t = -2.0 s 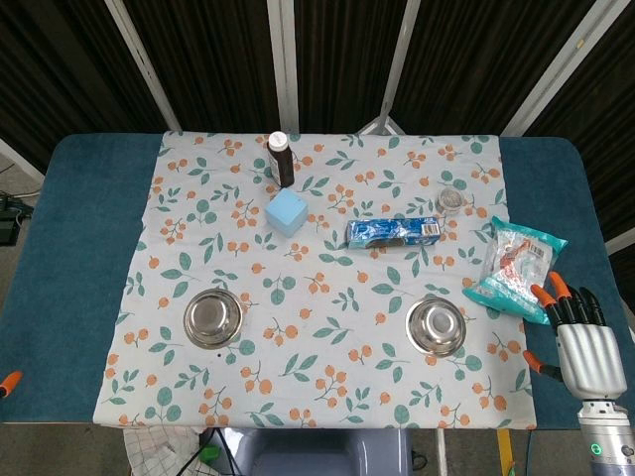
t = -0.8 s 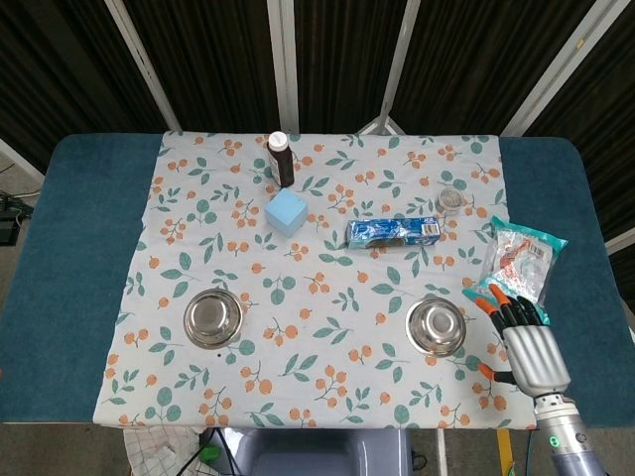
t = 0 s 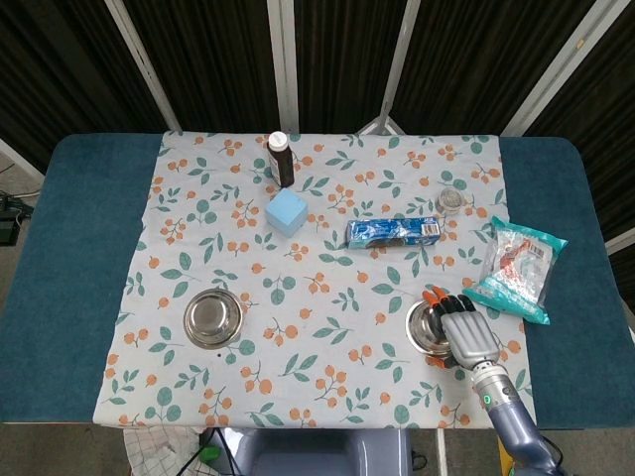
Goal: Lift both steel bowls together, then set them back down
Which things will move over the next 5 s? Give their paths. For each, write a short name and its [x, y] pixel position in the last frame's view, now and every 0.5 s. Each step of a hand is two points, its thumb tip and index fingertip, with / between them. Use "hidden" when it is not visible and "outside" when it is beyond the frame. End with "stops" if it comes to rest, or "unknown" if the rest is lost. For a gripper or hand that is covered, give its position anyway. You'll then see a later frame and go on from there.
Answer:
steel bowl: [213, 318] [213, 318] [213, 318] [213, 318] [213, 318] [213, 318] [213, 318] [214, 318] [218, 319] [226, 312] [237, 295]
steel bowl: [436, 326] [436, 326] [436, 325] [431, 324] [430, 321] [437, 315] [444, 311] [448, 310] [451, 309] [453, 302] [461, 287]
left robot hand: outside outside outside [29, 370]/[5, 289] [90, 356]/[86, 281] [147, 346]/[157, 276] [185, 342]/[203, 278] [206, 346]/[228, 286] [216, 349]/[237, 288] [223, 342]/[243, 287] [236, 327]/[249, 264]
right robot hand: [428, 359]/[424, 293] [428, 359]/[420, 296] [430, 353]/[420, 299] [427, 352]/[417, 296] [426, 350]/[414, 293] [431, 345]/[422, 287] [439, 340]/[431, 282] [442, 339]/[433, 282] [445, 338]/[437, 279] [447, 331]/[440, 272] [453, 317]/[454, 256]

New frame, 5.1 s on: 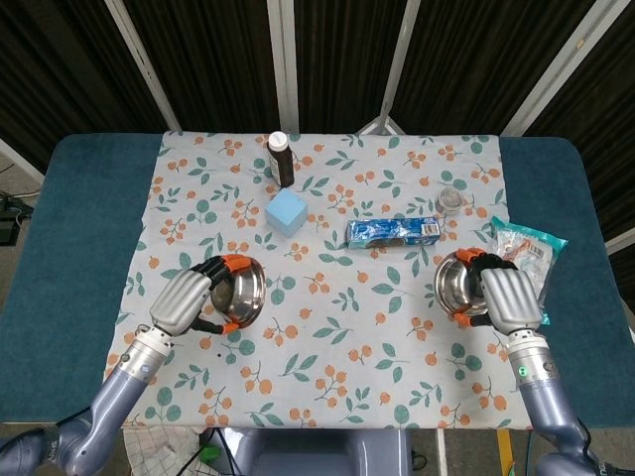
steel bowl: [238, 293] [246, 285] [263, 287] [273, 291] [288, 300] [303, 308] [311, 312] [318, 317] [312, 317] [299, 313] [317, 320]
steel bowl: [462, 285] [438, 261] [420, 258] [406, 275] [384, 286] [368, 299] [357, 305] [354, 311] [356, 310] [351, 313] [349, 313]
left robot hand: [238, 325]/[250, 261] [252, 322]/[255, 250] [271, 325]/[272, 252] [284, 331]/[281, 257] [298, 341]/[295, 269] [311, 346]/[310, 279] [317, 351]/[318, 284] [323, 355]/[324, 290] [317, 356]/[319, 293] [307, 353]/[305, 288] [325, 360]/[322, 297]
right robot hand: [454, 315]/[456, 254] [427, 294]/[433, 225] [419, 294]/[410, 216] [405, 313]/[393, 233] [380, 321]/[367, 244] [366, 336]/[351, 257] [355, 343]/[340, 265] [353, 349]/[336, 269] [356, 349]/[338, 267] [350, 351]/[334, 269] [347, 351]/[333, 270]

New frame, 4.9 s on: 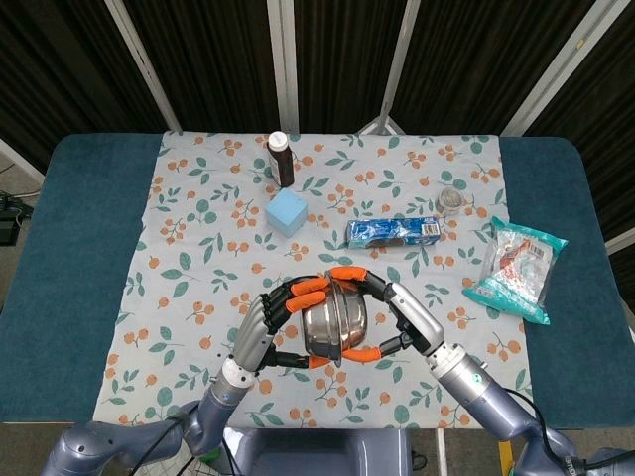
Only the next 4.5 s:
steel bowl: [320, 319] [303, 323] [260, 294] [212, 291] [200, 299] [202, 305] [211, 310] [217, 313] stops
steel bowl: [346, 314] [362, 305] [400, 287] [436, 295] [439, 313] [434, 324] [431, 328] [427, 332] [421, 331] [421, 331]
left robot hand: [329, 360]/[325, 296] [309, 362]/[309, 301] [260, 329]/[271, 271] [210, 324]/[226, 263] [197, 329]/[215, 270] [201, 333]/[217, 277] [207, 340]/[225, 280] [204, 342]/[223, 275] [165, 343]/[174, 272] [87, 356]/[76, 282]
right robot hand: [343, 353]/[330, 272] [360, 345]/[343, 264] [394, 324]/[385, 249] [433, 328]/[418, 263] [439, 344]/[418, 285] [433, 353]/[412, 298] [431, 358]/[409, 303] [427, 361]/[407, 304] [434, 358]/[421, 297] [468, 355]/[461, 289]

